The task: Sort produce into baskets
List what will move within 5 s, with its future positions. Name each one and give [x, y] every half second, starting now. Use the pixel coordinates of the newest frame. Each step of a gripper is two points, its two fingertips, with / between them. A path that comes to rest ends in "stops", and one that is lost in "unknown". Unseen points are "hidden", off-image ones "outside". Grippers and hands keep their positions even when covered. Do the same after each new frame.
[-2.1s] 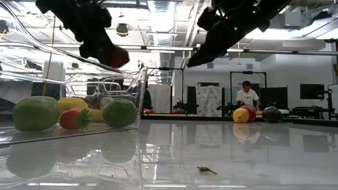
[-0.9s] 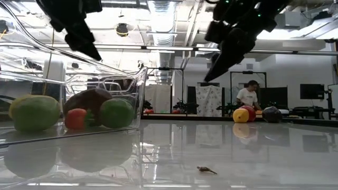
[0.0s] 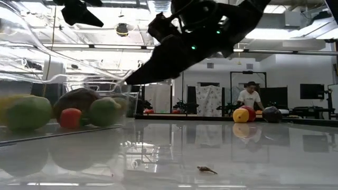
dark red mango: [78, 107] [68, 107] [72, 107] [76, 108] stops
yellow-orange citrus fruit: [241, 116] [241, 116] [241, 116] [241, 116] [241, 116] [241, 116] [236, 114] [211, 105] [149, 96] [87, 88] [30, 86]
dark green lime: [105, 112] [95, 112] [99, 113] [104, 113] stops
red strawberry: [72, 118] [67, 118] [73, 118] [78, 118] stops
robot's left gripper: [102, 25]/[101, 7] [102, 25]/[101, 8] [96, 43]/[95, 31] [97, 45]/[96, 35] [94, 46]/[91, 36] [94, 46]/[92, 35] [94, 46]/[91, 35] [94, 46]/[92, 35] [94, 42]/[93, 32] [99, 34]/[104, 22] [96, 32]/[100, 18]
robot's right gripper: [126, 82]/[129, 84] [119, 67]/[124, 69] [187, 65]/[186, 65] [229, 100]/[223, 94] [249, 108]/[236, 100] [254, 117]/[238, 110] [249, 120]/[237, 114] [227, 109]/[215, 103] [172, 65]/[161, 57] [110, 42]/[109, 36] [110, 43]/[106, 38]

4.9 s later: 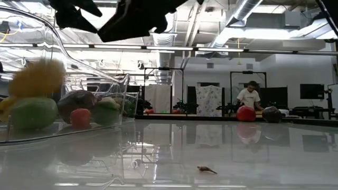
dark red mango: [77, 108] [77, 108] [77, 108] [77, 108] [77, 108] [77, 108] [77, 108] [77, 108] [75, 107] [67, 107] hidden
yellow-orange citrus fruit: [37, 81] [2, 109] stops
red tomato: [246, 113] [246, 113] [246, 113] [246, 113] [240, 112] [235, 111] [200, 92] [147, 40] [103, 42] [68, 98] [66, 107]
yellow lemon: [17, 110] [24, 109] stops
robot's left gripper: [97, 32]/[101, 17] [94, 35]/[97, 20] [93, 35]/[97, 22] [93, 35]/[97, 22] [93, 35]/[97, 23] [92, 37]/[95, 25] [92, 37]/[96, 24] [93, 36]/[97, 25] [103, 21]/[102, 3] [106, 29]/[102, 11] [105, 32]/[102, 14]
robot's right gripper: [103, 39]/[100, 34] [181, 66]/[176, 63] [224, 83]/[226, 78] [236, 105]/[241, 98] [244, 118]/[250, 112] [236, 117]/[240, 112] [204, 104]/[201, 99] [147, 32]/[145, 39] [103, 23]/[105, 34] [159, 53]/[157, 56] [224, 87]/[229, 83]

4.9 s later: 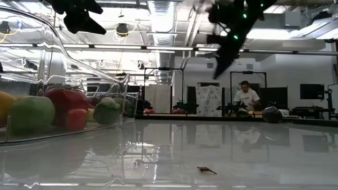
dark purple cabbage: [272, 115] [274, 115] [276, 115] [278, 115] [283, 112] [235, 99] [174, 83] [127, 70] [111, 88] [109, 93] [109, 93]
robot's left gripper: [105, 32]/[102, 14] [105, 32]/[102, 14] [105, 32]/[102, 15] [105, 32]/[101, 14] [104, 33]/[100, 15] [103, 34]/[100, 15] [102, 33]/[100, 16] [99, 21]/[96, 1] [92, 28]/[83, 6] [88, 43]/[78, 22] [88, 48]/[80, 31]
robot's right gripper: [211, 80]/[215, 76] [257, 109]/[264, 101] [264, 116]/[272, 107] [272, 119]/[279, 111] [279, 116]/[283, 107] [252, 113]/[255, 108] [172, 80]/[175, 82] [125, 62]/[131, 66] [101, 58]/[109, 65] [121, 43]/[127, 52] [168, 35]/[173, 43]

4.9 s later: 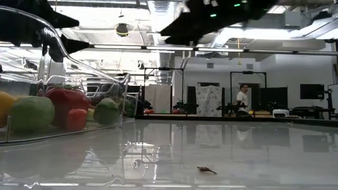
robot's left gripper: [89, 45]/[79, 26] [89, 48]/[83, 32] [88, 47]/[84, 32] [88, 49]/[86, 37] [87, 49]/[88, 40] [87, 57]/[87, 47] stops
robot's right gripper: [157, 34]/[163, 42] [211, 22]/[214, 32] [236, 29]/[235, 41] [246, 37]/[250, 48] [258, 38]/[261, 50] [262, 42]/[261, 56] [260, 46]/[261, 62] stops

